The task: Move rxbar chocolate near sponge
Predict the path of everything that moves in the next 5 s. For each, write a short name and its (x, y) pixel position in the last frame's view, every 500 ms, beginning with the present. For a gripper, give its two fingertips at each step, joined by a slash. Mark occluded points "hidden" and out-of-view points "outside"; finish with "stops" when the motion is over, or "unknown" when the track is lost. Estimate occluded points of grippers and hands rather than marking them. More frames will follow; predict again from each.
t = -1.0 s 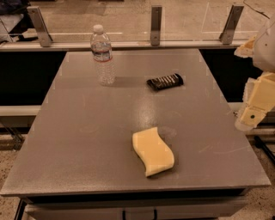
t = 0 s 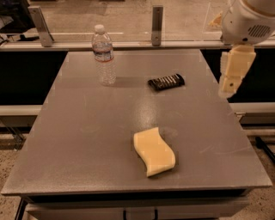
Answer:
black chocolate rxbar: (165, 82) (165, 82) (165, 82) (165, 82) (165, 82) (165, 82) (166, 78) (166, 71) (186, 66) (207, 74) (206, 85)
robot gripper: (209, 25)/(224, 95) (180, 22)/(202, 78) (159, 35)/(181, 77) (157, 49)/(177, 85) (159, 64)/(176, 92) (165, 71)/(176, 90) (167, 70)/(176, 84) (169, 65)/(177, 77) (190, 57)/(197, 73) (211, 65)/(219, 82) (211, 75)/(220, 94)

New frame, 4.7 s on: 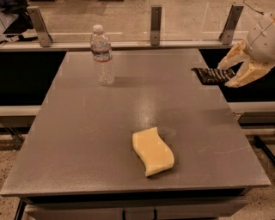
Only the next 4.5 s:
black chocolate rxbar: (214, 76) (202, 89) (188, 113) (177, 134) (174, 142) (182, 140) (186, 142) (188, 146) (190, 150) (190, 150)
robot gripper: (219, 67)/(226, 85) (206, 78)/(216, 98) (190, 98)/(202, 122) (179, 119)/(192, 141) (176, 128)/(190, 150) (184, 128)/(197, 148) (186, 124)/(206, 153) (185, 119)/(217, 162) (183, 113)/(227, 170) (197, 92)/(249, 166)

